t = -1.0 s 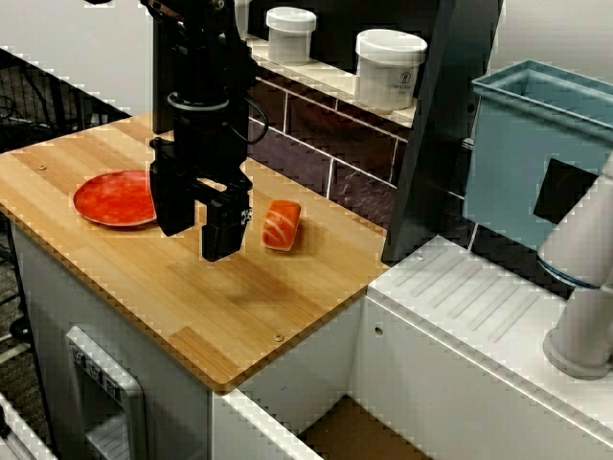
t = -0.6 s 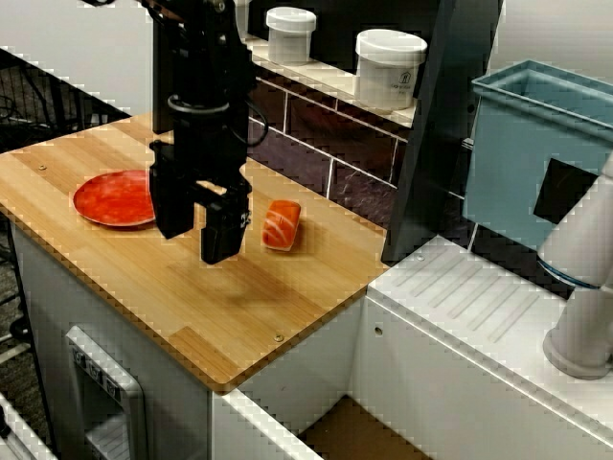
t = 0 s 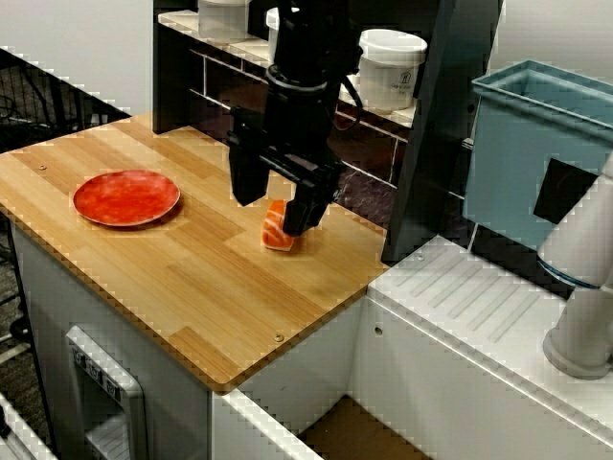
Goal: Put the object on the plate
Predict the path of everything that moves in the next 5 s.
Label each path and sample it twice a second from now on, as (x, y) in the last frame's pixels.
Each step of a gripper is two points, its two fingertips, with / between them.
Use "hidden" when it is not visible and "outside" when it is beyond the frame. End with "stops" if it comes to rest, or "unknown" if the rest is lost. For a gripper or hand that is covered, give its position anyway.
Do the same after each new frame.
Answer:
orange salmon sushi piece: (282, 225) (282, 225) (282, 225) (282, 225) (285, 225) (285, 225) (286, 225) (285, 225) (280, 224) (273, 205) (269, 175)
black robot gripper: (249, 201)/(293, 233) (258, 210)/(302, 239) (259, 210)/(306, 233) (259, 211)/(310, 228) (266, 219)/(315, 238) (264, 222)/(312, 240) (261, 220)/(309, 239) (258, 211)/(306, 230) (253, 223)/(300, 243) (253, 207)/(293, 225) (249, 177)/(291, 195)

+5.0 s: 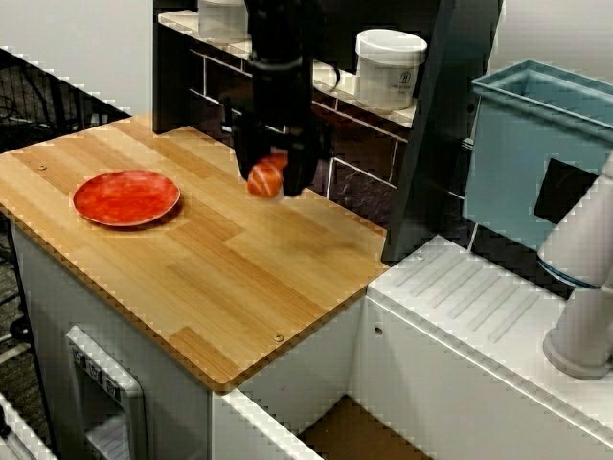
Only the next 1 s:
orange salmon sushi piece: (269, 175) (209, 148) (122, 153)
black robot gripper: (249, 177)/(291, 195) (193, 149)/(231, 168) (107, 153)/(144, 172)

